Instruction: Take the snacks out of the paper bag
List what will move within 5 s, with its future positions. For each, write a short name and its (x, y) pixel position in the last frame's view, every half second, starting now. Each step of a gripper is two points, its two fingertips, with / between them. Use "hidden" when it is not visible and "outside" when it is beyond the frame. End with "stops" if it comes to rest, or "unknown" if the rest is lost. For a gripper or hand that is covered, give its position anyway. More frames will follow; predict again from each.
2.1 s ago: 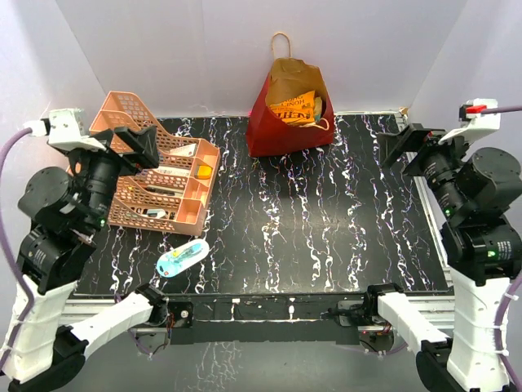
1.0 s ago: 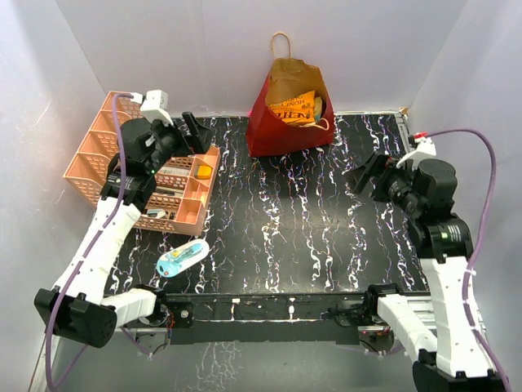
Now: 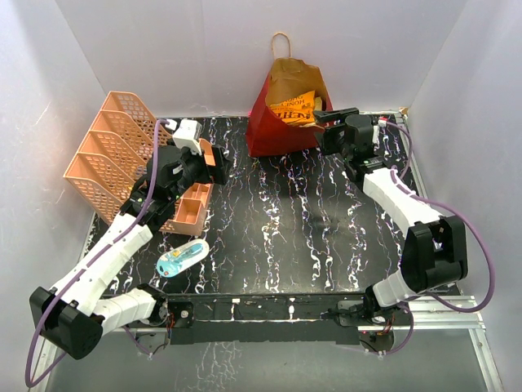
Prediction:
red paper bag: (290, 113) (291, 114) (306, 141) (324, 174) (331, 185) (340, 195) (340, 195) (340, 195) (337, 192) (315, 177) (282, 159)
orange Kettle chips bag: (293, 113) (294, 114) (310, 141) (329, 175) (337, 188) (344, 198) (344, 198) (344, 198) (341, 193) (318, 172) (283, 149)
gold and teal chips bag: (307, 113) (307, 118) (322, 149) (341, 186) (348, 198) (355, 208) (355, 208) (355, 208) (352, 203) (330, 180) (296, 154)
robot's left gripper: (202, 156)/(232, 161) (200, 155)/(230, 160) (202, 158)/(232, 162) (232, 171)/(253, 169) (277, 157)/(295, 149) (301, 132)/(318, 125) (325, 133)/(340, 129) (337, 126)/(343, 124) (330, 120)/(331, 120) (285, 111)/(286, 111) (251, 103)/(252, 102)
robot's right gripper: (315, 113)/(316, 133) (315, 123)/(315, 125) (330, 162)/(331, 164) (352, 220)/(353, 221) (375, 226)/(376, 228) (390, 226)/(391, 230) (403, 223)/(407, 228) (412, 220)/(419, 228) (400, 222)/(419, 232) (380, 216)/(409, 223) (351, 184)/(380, 200)

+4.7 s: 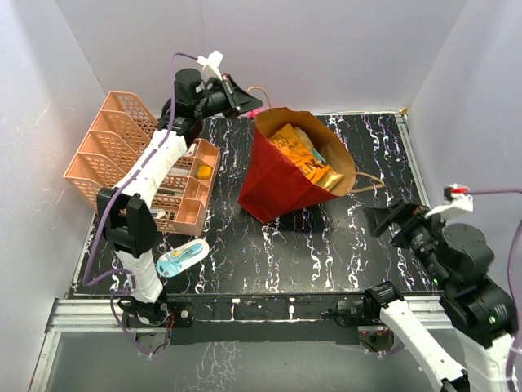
red paper bag: (294, 163) (272, 156) (264, 154) (256, 154) (249, 155) (248, 155) (248, 155) (247, 151) (260, 164) (271, 179) (274, 185)
orange Kettle chips bag: (297, 154) (271, 145) (263, 142) (256, 142) (250, 143) (249, 144) (249, 143) (251, 143) (264, 158) (277, 172) (283, 177)
gold and teal chips bag: (309, 161) (285, 148) (277, 144) (269, 143) (262, 143) (261, 143) (261, 142) (263, 145) (275, 166) (285, 182) (289, 187)
robot's left gripper: (263, 103)/(263, 103) (246, 105)/(246, 104) (229, 108)/(230, 107) (217, 116)/(222, 113) (199, 117)/(212, 109) (193, 116)/(204, 108) (203, 112)/(203, 111) (211, 83)/(212, 83) (247, 91)/(248, 91) (267, 129)/(268, 129) (265, 136)/(265, 136)
robot's right gripper: (364, 206)/(394, 213) (337, 167)/(365, 184) (338, 140)/(351, 154) (323, 138)/(327, 143) (318, 127)/(323, 133) (300, 127)/(306, 132) (301, 123)/(303, 125) (295, 146)/(296, 146) (281, 187)/(283, 187) (302, 214)/(311, 217) (324, 204)/(351, 212)

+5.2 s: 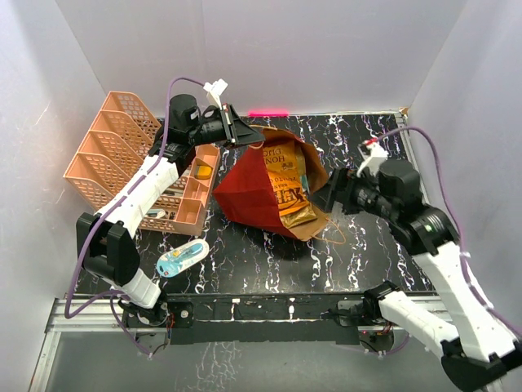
orange Kettle chips bag: (283, 178) (283, 180) (283, 180) (283, 180) (283, 180) (282, 179) (277, 169) (280, 160) (305, 140) (351, 107) (368, 112)
gold and teal chips bag: (290, 188) (290, 189) (290, 189) (290, 189) (290, 189) (289, 188) (286, 182) (286, 180) (283, 177) stops
robot's left gripper: (264, 137)/(264, 137) (263, 139)/(263, 138) (261, 140)/(262, 139) (261, 141)/(262, 140) (261, 142)/(261, 141) (260, 141)/(261, 141) (254, 136)/(255, 135) (251, 136)/(252, 135) (246, 133)/(246, 132) stops
robot's right gripper: (308, 196)/(332, 195) (288, 204)/(301, 217) (294, 200)/(301, 212) (294, 201)/(299, 215) (294, 199)/(299, 212) (294, 194)/(297, 204) (290, 181)/(291, 182) (294, 151)/(294, 152) (329, 108)/(330, 110) (359, 77)/(361, 78) (370, 91)/(371, 93)

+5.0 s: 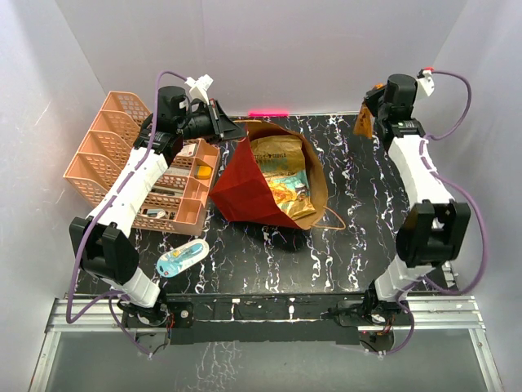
orange Kettle chips bag: (369, 113) (349, 137) (359, 174) (360, 177) stops
robot's left gripper: (245, 133)/(246, 133) (246, 133)/(247, 133) (248, 138)/(248, 137) (245, 146)/(246, 146) (245, 143)/(246, 143) (245, 143)/(246, 143) (245, 143)/(246, 143) (245, 143)/(246, 143) (245, 143)/(246, 143) (245, 144)/(246, 144) (242, 141)/(242, 141)
robot's right gripper: (369, 92)/(370, 94) (368, 129)/(368, 131) (380, 197)/(381, 200) (390, 202)/(397, 217) (326, 183)/(342, 187) (278, 181)/(295, 176) (280, 161)/(304, 159) (279, 150)/(304, 148) (267, 148)/(288, 143) (274, 145)/(275, 145) (289, 149)/(291, 149)

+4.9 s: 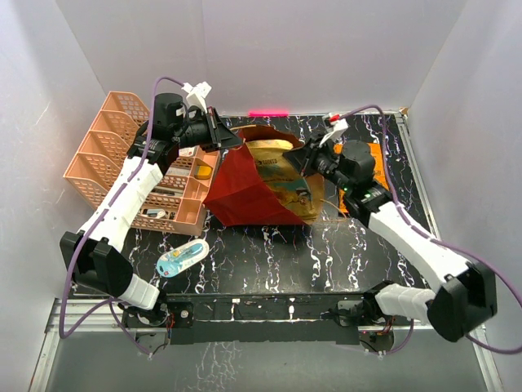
red paper bag: (264, 179) (263, 177) (263, 176) (263, 176) (263, 176) (263, 176) (263, 175) (262, 173) (265, 177) (265, 193) (261, 214)
gold and teal chips bag: (285, 178) (310, 148) (351, 130) (367, 139) (358, 169) (360, 174) (363, 174) (360, 172) (354, 176) stops
red Doritos bag: hidden (260, 166) (260, 166) (260, 166) (260, 166) (260, 166) (260, 166) (259, 165) (263, 167) (261, 182) (262, 202)
robot's left gripper: (242, 141)/(243, 141) (239, 142)/(240, 142) (238, 142)/(239, 142) (238, 143)/(239, 143) (238, 143)/(239, 143) (238, 143)/(239, 143) (239, 144)/(240, 144) (241, 145)/(241, 145) (245, 141)/(246, 141) (246, 148)/(247, 148) (250, 169)/(251, 169)
robot's right gripper: (284, 152)/(286, 151) (324, 118)/(326, 118) (378, 80)/(381, 81) (383, 96)/(386, 96) (375, 139)/(377, 139) (380, 139)/(382, 139) (392, 137)/(395, 137) (389, 135)/(391, 134) (384, 151)/(391, 150) (366, 143)/(387, 149) (295, 194)/(309, 187)

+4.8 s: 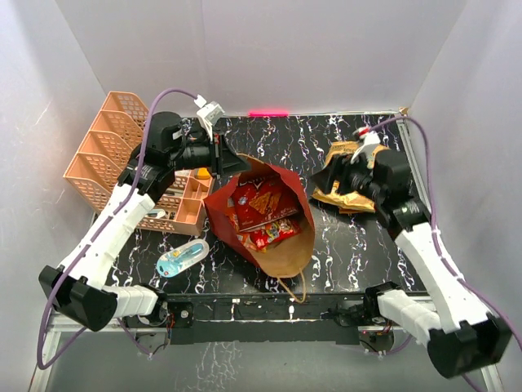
red Doritos bag: (263, 202) (261, 203) (260, 203) (260, 204) (260, 205) (262, 196) (281, 189) (318, 166) (340, 140) (350, 140) (359, 161)
robot's left gripper: (250, 165)/(251, 166) (250, 169)/(251, 169) (250, 170)/(250, 170) (249, 170)/(250, 170) (248, 169)/(249, 169) (244, 155)/(245, 155) (239, 152)/(240, 152) (238, 152)/(239, 153) (236, 152)/(237, 152) (239, 154)/(240, 154) (241, 155)/(242, 155)
robot's right gripper: (311, 175)/(328, 172) (261, 240)/(272, 221) (264, 232)/(263, 205) (272, 222)/(266, 199) (264, 202)/(264, 198) (262, 172)/(262, 170) (305, 158)/(307, 155) (358, 130)/(361, 129) (354, 123)/(357, 121) (375, 128)/(377, 127) (358, 180)/(359, 178)

